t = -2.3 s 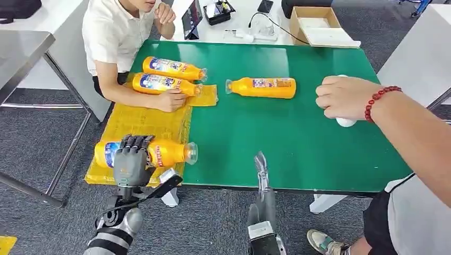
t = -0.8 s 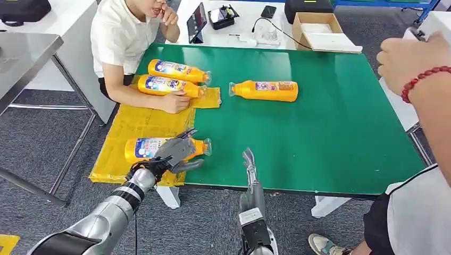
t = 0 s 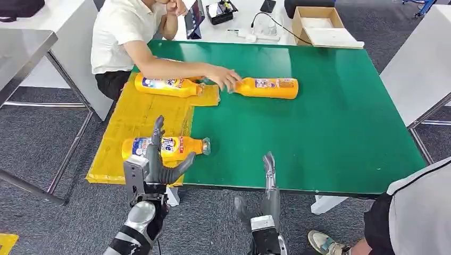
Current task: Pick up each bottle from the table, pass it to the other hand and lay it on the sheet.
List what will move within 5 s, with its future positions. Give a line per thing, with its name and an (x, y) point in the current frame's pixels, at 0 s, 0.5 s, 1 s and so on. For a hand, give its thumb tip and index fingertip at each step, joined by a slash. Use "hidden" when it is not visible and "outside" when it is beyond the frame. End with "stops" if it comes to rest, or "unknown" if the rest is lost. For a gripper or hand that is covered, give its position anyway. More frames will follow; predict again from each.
orange detergent bottle: (165, 147) (165, 147) (165, 147) (165, 124) (166, 112) (169, 106) (171, 101) stops
orange detergent bottle: (264, 88) (271, 137) (270, 147) (270, 147) (270, 147) (270, 147) (270, 147) (269, 145) (263, 143) (255, 142) (247, 137)
left robot hand: (194, 154)/(162, 116) (171, 163)/(124, 123) (168, 166)/(116, 121) (173, 165)/(128, 118) (181, 166)/(142, 118) (189, 169)/(156, 120) (198, 172)/(171, 122) (200, 173)/(174, 124) (200, 173)/(174, 125) (200, 174)/(173, 126) (199, 183)/(178, 135)
right robot hand: (237, 197)/(268, 152) (260, 195)/(295, 157) (279, 189)/(305, 152) (283, 177)/(303, 143) (284, 169)/(299, 137) (284, 164)/(296, 133) (283, 158)/(292, 130) (284, 159)/(294, 133) (278, 163)/(288, 138) (270, 165)/(280, 140) (256, 165)/(270, 138)
seated person's hand, image left: (233, 82)/(241, 80) (235, 127)/(245, 129) (209, 138)/(216, 143) (198, 121)/(194, 131) (184, 119)/(178, 129) (169, 125)/(167, 134) (153, 131)/(156, 138) stops
standing person's hand with red bracelet: outside (447, 28)/(437, 16) (419, 42)/(395, 31) (407, 46)/(383, 34) (396, 50)/(376, 38) (387, 54)/(371, 42) (378, 58)/(367, 46) (382, 60)/(368, 52) (410, 47)/(398, 43) outside outside

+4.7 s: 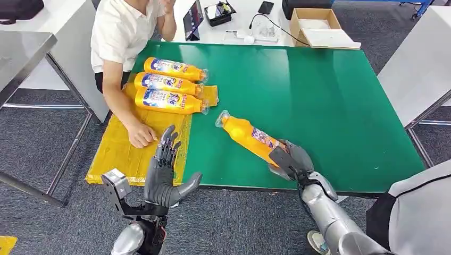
orange detergent bottle: (255, 142) (241, 133) (197, 144) (191, 151) (184, 158) (180, 160) (181, 161) (176, 157) (161, 154) (147, 144) (157, 142)
left robot hand: (200, 174)/(173, 126) (198, 189)/(181, 141) (204, 187)/(185, 149) (198, 183)/(183, 142) (193, 179)/(180, 135) (190, 176)/(176, 137) (191, 176)/(173, 142) (185, 168)/(163, 142) (170, 160)/(145, 140) (161, 152)/(135, 128) (171, 152)/(160, 125)
right robot hand: (269, 165)/(280, 140) (247, 165)/(264, 137) (211, 174)/(229, 136) (205, 181)/(220, 143) (199, 188)/(211, 151) (195, 191)/(206, 154) (192, 198)/(202, 153) (192, 205)/(204, 154) (216, 207)/(236, 158) (242, 199)/(274, 157) (243, 191)/(279, 149)
seated person's hand, image left: (153, 132)/(156, 139) (153, 132)/(156, 139) (151, 132)/(155, 139) (150, 132)/(154, 139) (149, 132)/(152, 139) (148, 132)/(151, 139) (146, 133)/(148, 140) (133, 129)/(132, 137) (119, 123)/(117, 130) stops
standing person's hand with red bracelet: outside outside outside outside outside outside outside outside (448, 55)/(430, 62) (401, 52)/(381, 57) (356, 59)/(337, 63)

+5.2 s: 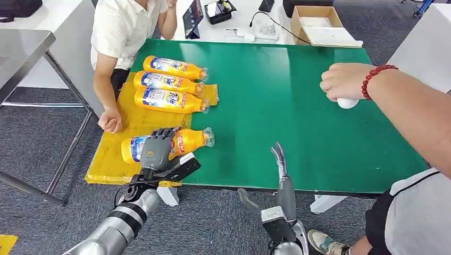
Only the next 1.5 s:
left robot hand: (178, 155)/(178, 128) (182, 159)/(182, 134) (192, 160)/(188, 128) (204, 161)/(195, 119)
right robot hand: (239, 189)/(274, 146) (250, 190)/(269, 145) (260, 190)/(271, 146) (264, 189)/(275, 148)
standing person's hand with red bracelet: (347, 66)/(330, 68) (358, 71)/(343, 76) outside outside

